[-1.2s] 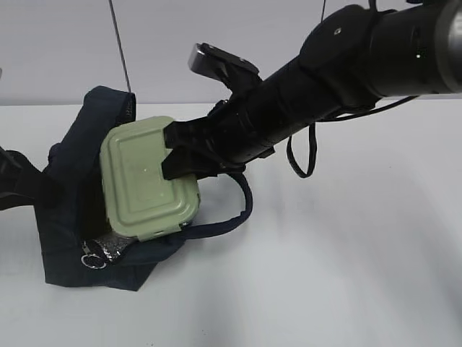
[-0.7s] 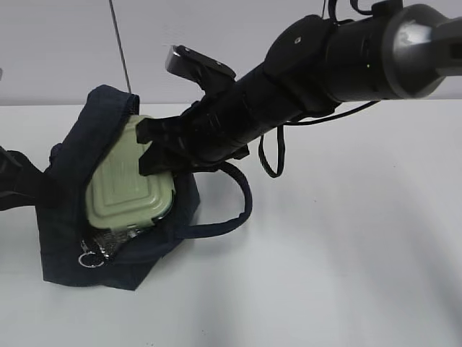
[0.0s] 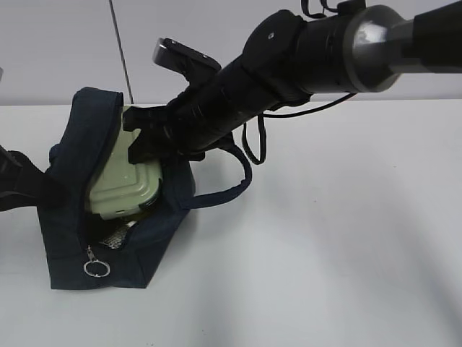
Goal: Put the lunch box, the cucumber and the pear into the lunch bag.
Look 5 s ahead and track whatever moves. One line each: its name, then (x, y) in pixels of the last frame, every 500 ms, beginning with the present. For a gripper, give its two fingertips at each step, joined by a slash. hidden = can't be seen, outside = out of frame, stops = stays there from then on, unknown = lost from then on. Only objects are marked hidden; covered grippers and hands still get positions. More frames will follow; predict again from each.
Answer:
green lunch box: (123, 166) (120, 176) (118, 185) (115, 192) (115, 192) (115, 192) (115, 192) (115, 192) (125, 192) (180, 191) (183, 199)
navy lunch bag: (112, 193) (111, 194) (109, 195) (108, 195) (108, 196) (108, 196) (108, 196) (108, 196) (119, 192) (176, 186) (182, 189)
robot's left gripper: (64, 198)/(65, 198) (64, 198)/(64, 198) (64, 198)/(64, 198) (61, 196)/(67, 197) (49, 192)/(70, 195) outside/(16, 125) (38, 164)/(64, 166) (56, 189)/(79, 191) (77, 180)/(78, 180) (130, 165)/(130, 165) (111, 154)/(136, 157)
robot's right gripper: (135, 155)/(153, 157) (118, 161)/(154, 163) (126, 119)/(163, 119) (156, 129)/(188, 122) (171, 118)/(202, 106) (193, 129)/(224, 115) (148, 134)/(180, 131) (141, 150)/(171, 148) (168, 158)/(169, 158) (231, 161)/(231, 161) (213, 152)/(252, 143)

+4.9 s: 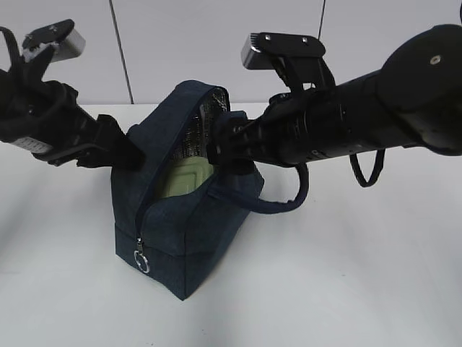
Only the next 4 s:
robot's left gripper: (119, 160)/(142, 162) (67, 146)/(95, 153) (58, 157)/(86, 163) (60, 158)/(84, 163) stops
robot's right gripper: (211, 158)/(252, 149) (223, 115)/(263, 102) (232, 187)/(271, 163) (238, 184)/(278, 163) (239, 180)/(280, 161) (234, 181)/(273, 157) (242, 189)/(282, 165) (233, 221)/(259, 197) (246, 213)/(271, 195)

